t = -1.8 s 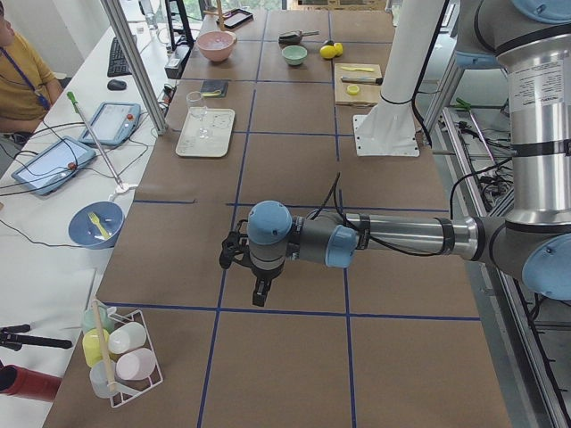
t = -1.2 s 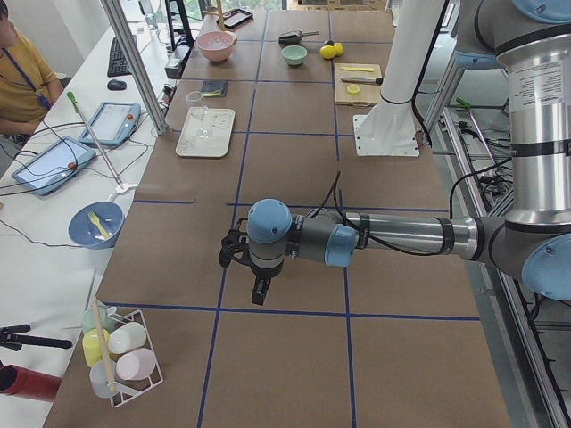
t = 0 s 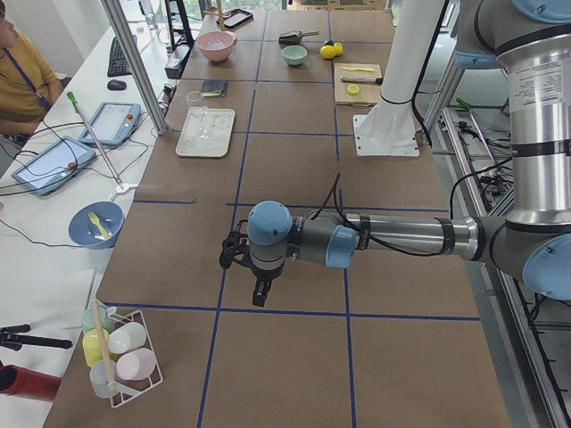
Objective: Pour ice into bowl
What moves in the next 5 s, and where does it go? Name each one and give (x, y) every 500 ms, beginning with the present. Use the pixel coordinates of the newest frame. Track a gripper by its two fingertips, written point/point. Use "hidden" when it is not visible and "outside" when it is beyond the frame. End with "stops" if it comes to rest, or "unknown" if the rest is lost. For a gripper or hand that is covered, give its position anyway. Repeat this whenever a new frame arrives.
green bowl: (294, 55) (294, 55) (294, 55) (294, 56) (293, 57) (290, 70) (283, 96) (273, 137) (277, 157) stops
robot's left gripper: (261, 299)/(271, 269) (262, 298)/(272, 268) (262, 298)/(271, 268) (260, 297)/(270, 267) (260, 298)/(270, 268) (262, 299)/(272, 269) (262, 299)/(272, 269) (261, 299)/(272, 268) (261, 298)/(271, 268) (260, 297)/(270, 267) (249, 289)/(262, 260)
robot's right gripper: (290, 5)/(286, 0) (290, 22)/(285, 16) (296, 41)/(290, 35) (295, 51)/(289, 45) (289, 52)/(287, 51) (286, 57)/(286, 57) (281, 92)/(281, 92) (270, 130)/(270, 130) (275, 147)/(275, 146) (266, 142)/(267, 135) (246, 99)/(245, 90)

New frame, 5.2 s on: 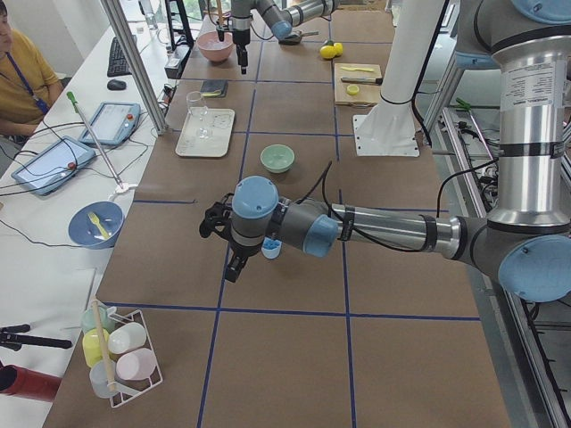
robot's left gripper: (234, 275)/(250, 248) (208, 244)/(230, 222) (211, 228)/(231, 206) (241, 233)/(254, 211) (266, 246)/(274, 223) (276, 249)/(282, 227) (278, 254)/(283, 233) (276, 256)/(281, 234) (273, 256)/(277, 235) (270, 259)/(274, 238) (267, 257)/(270, 236)
robot's right gripper: (243, 73)/(240, 65) (250, 31)/(244, 24) (269, 15)/(265, 10) (277, 13)/(273, 6) stops

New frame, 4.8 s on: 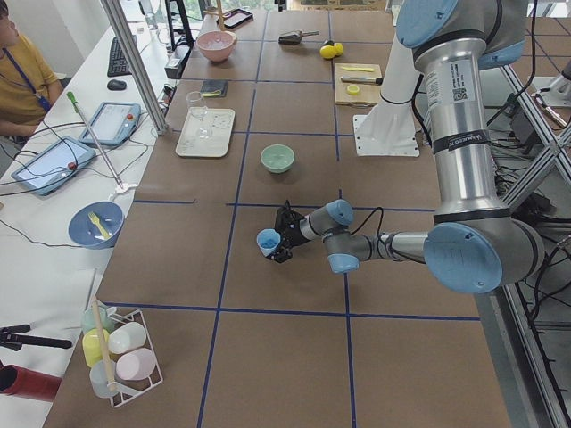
light blue cup: (269, 243) (267, 241) (265, 238) (259, 209) (254, 183) (253, 170) (252, 157) (256, 154) (261, 152) (263, 149) (264, 146)
robot's left gripper: (268, 257)/(272, 237) (266, 256)/(270, 236) (265, 252)/(268, 236) (254, 226)/(261, 213) (245, 192)/(255, 183) (233, 179)/(244, 175) (243, 159)/(252, 163) (251, 148)/(257, 160) (255, 145)/(259, 161) stops

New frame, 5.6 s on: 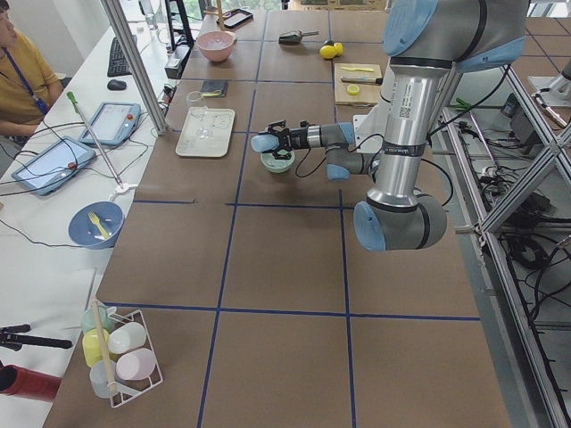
light blue cup: (265, 143) (267, 128) (270, 114) (271, 124) (272, 140) (262, 178) (258, 210) (259, 232) (260, 242) stops
robot's left gripper: (259, 135)/(262, 152) (259, 126)/(265, 138) (262, 119)/(269, 116) (265, 126)/(271, 116) (264, 145)/(272, 136) (252, 187)/(259, 175) (253, 229)/(256, 214) (255, 248)/(258, 233) (257, 254)/(259, 238) (258, 254)/(264, 233) (236, 253)/(246, 233)

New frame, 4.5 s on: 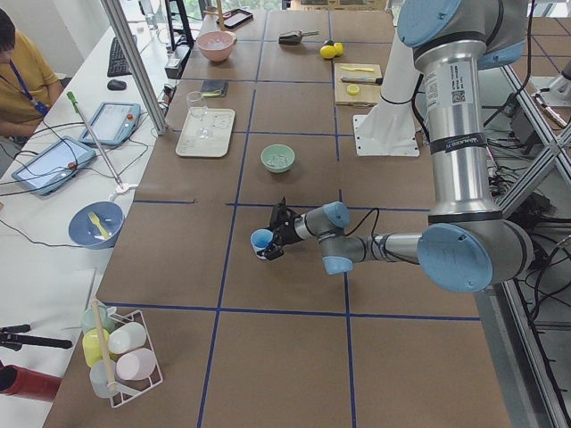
robot's left gripper: (258, 253)/(263, 233) (234, 253)/(244, 233) (209, 246)/(225, 228) (184, 263)/(203, 242) (221, 299)/(230, 269) (248, 306)/(253, 273) stops
robot's right gripper: (288, 8)/(286, 1) (288, 8)/(285, 1) (287, 8)/(285, 1) (287, 8)/(285, 1) (287, 7)/(284, 0) (283, 16)/(280, 9) (281, 43)/(274, 39) (288, 77)/(282, 73) (282, 122)/(279, 114) (278, 146)/(276, 134) (279, 150)/(277, 140)

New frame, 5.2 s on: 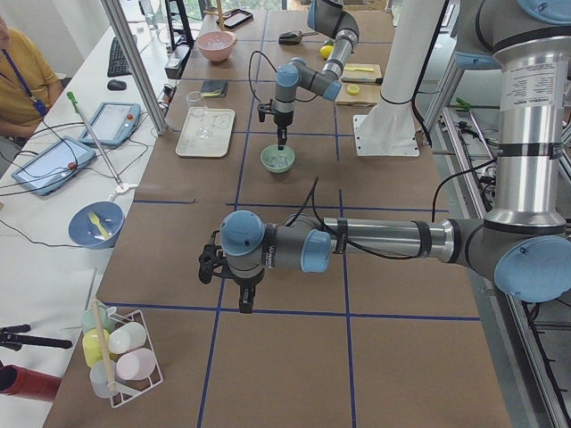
green bowl: (277, 159) (273, 141) (269, 124) (271, 105) (280, 85) (288, 66) (288, 61) stops
robot's left gripper: (249, 305)/(253, 273) (249, 305)/(253, 273) (248, 306)/(253, 274) (240, 313)/(247, 281) stops
robot's right gripper: (279, 149)/(279, 146) (278, 147)/(278, 146) (267, 128)/(266, 128) (264, 91)/(264, 90) (273, 71)/(272, 71) (283, 60)/(283, 59) (285, 55)/(284, 55) (282, 50)/(278, 47) (277, 30)/(273, 24) (281, 13)/(279, 5) (285, 8)/outside

